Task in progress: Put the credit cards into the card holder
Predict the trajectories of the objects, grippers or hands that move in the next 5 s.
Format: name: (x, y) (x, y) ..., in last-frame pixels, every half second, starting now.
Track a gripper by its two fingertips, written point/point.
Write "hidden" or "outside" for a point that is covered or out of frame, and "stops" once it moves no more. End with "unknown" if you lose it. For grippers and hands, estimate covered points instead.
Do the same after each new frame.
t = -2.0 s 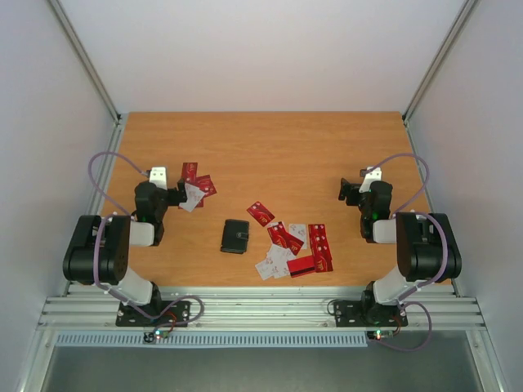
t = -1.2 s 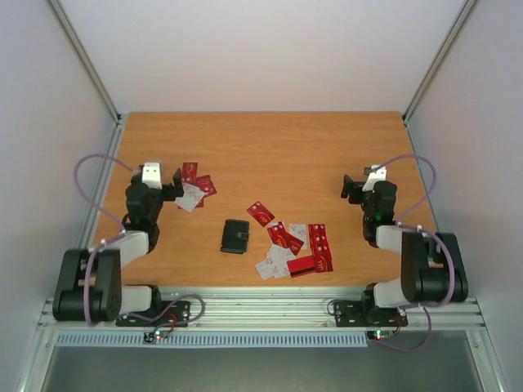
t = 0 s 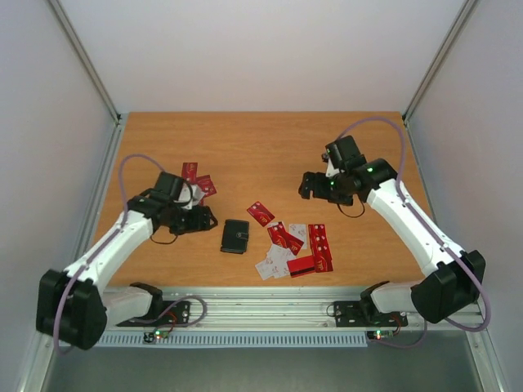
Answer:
black card holder: (235, 236) (235, 236) (237, 235) (239, 230) (239, 219) (245, 208) (250, 197) (254, 197) (252, 199) (250, 200) (248, 208)
robot's left gripper: (197, 226)/(216, 222) (212, 239)/(224, 237) (220, 236)/(229, 235) (231, 231)/(232, 231) (231, 218)/(232, 218) (234, 204)/(235, 204) (241, 195)/(242, 195) (246, 197)/(247, 197) (247, 198)/(248, 198) (244, 197)/(245, 197) (241, 204)/(242, 204)
robot's right gripper: (301, 191)/(331, 195) (295, 203)/(325, 207) (295, 204)/(325, 208) (295, 206)/(325, 210) (280, 202)/(309, 208) (261, 194)/(281, 200) (251, 197)/(265, 200) (255, 199)/(265, 201) (259, 201)/(260, 201) (267, 205)/(267, 205) (274, 214)/(274, 214)

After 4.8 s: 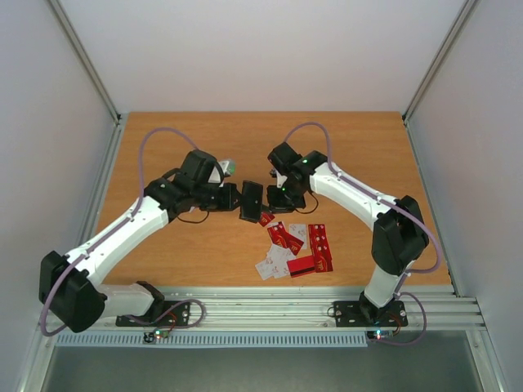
black card holder: (251, 202) (241, 221) (242, 237) (242, 240) (243, 243) (243, 246) (244, 249) (246, 253) (252, 256) (249, 250) (242, 247)
robot's left gripper: (243, 200)/(244, 200) (232, 220)/(233, 220) (229, 237)/(233, 236) (220, 229)/(238, 228) (233, 240)/(252, 247) (240, 243)/(259, 259) (236, 240)/(253, 257) (230, 237)/(249, 253) (232, 243)/(256, 260) (229, 239)/(253, 251) (210, 235)/(234, 241)
robot's right gripper: (274, 211)/(275, 211) (269, 221)/(269, 221) (266, 234)/(267, 234) (267, 235)/(267, 235) (272, 245)/(272, 245) (270, 248)/(270, 248) (270, 246)/(270, 246) (270, 248)/(271, 248) (272, 249)/(273, 249) stops

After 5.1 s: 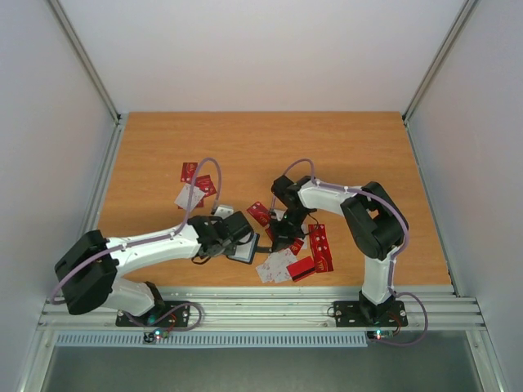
black card holder: (240, 247) (233, 244) (230, 243) (233, 243) (237, 244) stops
robot's left gripper: (205, 234)/(228, 239) (194, 242)/(215, 242) (204, 247)/(213, 246) (207, 247)/(215, 247) (213, 248)/(220, 248) (213, 249)/(222, 249) (209, 243)/(221, 242) (231, 245)/(242, 245) (230, 246)/(241, 247) (251, 236)/(261, 240) (274, 238)/(285, 243)
robot's right gripper: (273, 251)/(273, 251) (270, 245)/(271, 245) (264, 235)/(271, 234) (260, 228)/(268, 228) (250, 238)/(253, 238) (237, 239)/(240, 239) (231, 237)/(234, 237) (232, 234)/(236, 235) (261, 220)/(267, 220) (300, 241)/(317, 245) (310, 248)/(337, 259)

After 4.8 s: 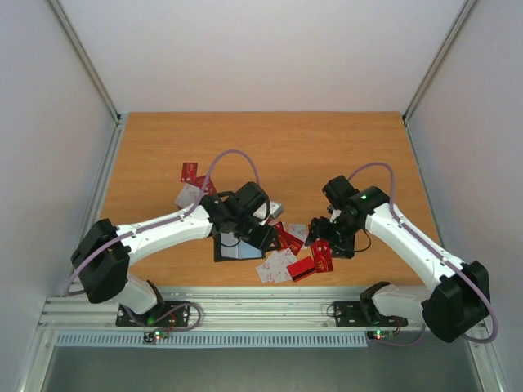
red card with black stripe: (302, 269) (302, 269) (302, 269) (302, 269) (302, 269) (302, 269) (304, 274) (306, 277) (306, 279) (305, 279) (302, 277)
robot's left gripper: (269, 241)/(279, 247) (289, 249)/(300, 254) (293, 263)/(304, 268) (290, 267)/(301, 272) (291, 260)/(301, 267) (291, 263)/(301, 269) (294, 271)/(305, 275) (297, 278)/(306, 280) stops
robot's right gripper: (306, 245)/(332, 255) (317, 268)/(343, 282) (313, 274)/(333, 293) (304, 273)/(321, 293) (300, 271)/(317, 291) (301, 272)/(318, 291) (305, 275)/(318, 290) (307, 280)/(315, 290) (306, 282)/(313, 290) (305, 283)/(310, 289) (304, 280)/(308, 285)

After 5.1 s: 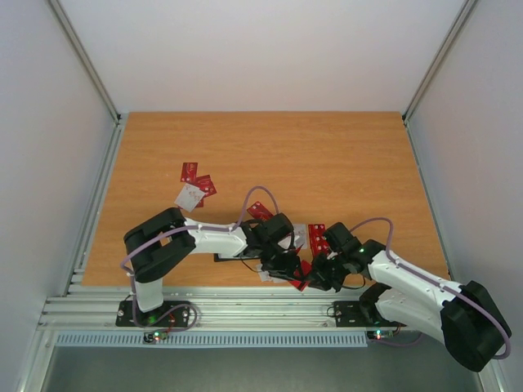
robot's left gripper: (294, 280)/(304, 280) (290, 280)/(299, 281) (292, 271)/(300, 274) (296, 261)/(300, 264) (295, 267)/(297, 269) (297, 272)/(299, 273) (300, 276)/(303, 277) (298, 273)/(302, 274) (291, 267)/(295, 269) (290, 277)/(294, 278) (291, 280)/(295, 281)
robot's right gripper: (303, 279)/(308, 284) (299, 270)/(306, 276) (299, 272)/(308, 280) (299, 274)/(309, 282) (296, 276)/(305, 284) (301, 281)/(312, 289) (299, 284)/(309, 293) stops

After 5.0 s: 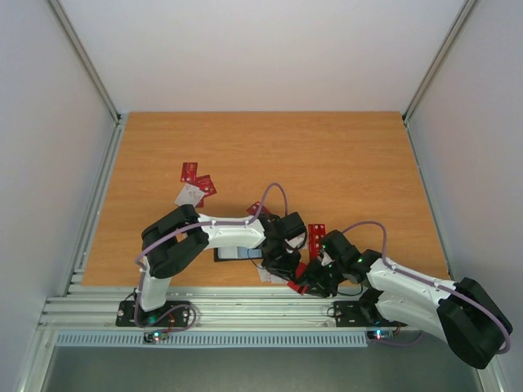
red card with black stripe: (299, 278) (299, 278) (299, 278) (299, 278) (297, 275) (294, 265) (273, 227) (258, 195) (255, 187) stops
robot's left gripper: (290, 280)/(295, 281) (291, 280)/(295, 281) (291, 281)/(295, 282) (291, 282)/(295, 282) (289, 281)/(293, 282) (283, 262)/(292, 264) (249, 213)/(261, 213) (250, 188)/(253, 185) (253, 182)/(253, 181) (252, 185)/(253, 184) (252, 187)/(252, 187)
robot's right gripper: (295, 283)/(304, 290) (296, 284)/(303, 291) (297, 284)/(304, 290) (295, 283)/(300, 288) (294, 285)/(295, 285) (291, 274)/(291, 274) (267, 239)/(267, 239) (256, 203)/(256, 203) (255, 200)/(255, 200) stops

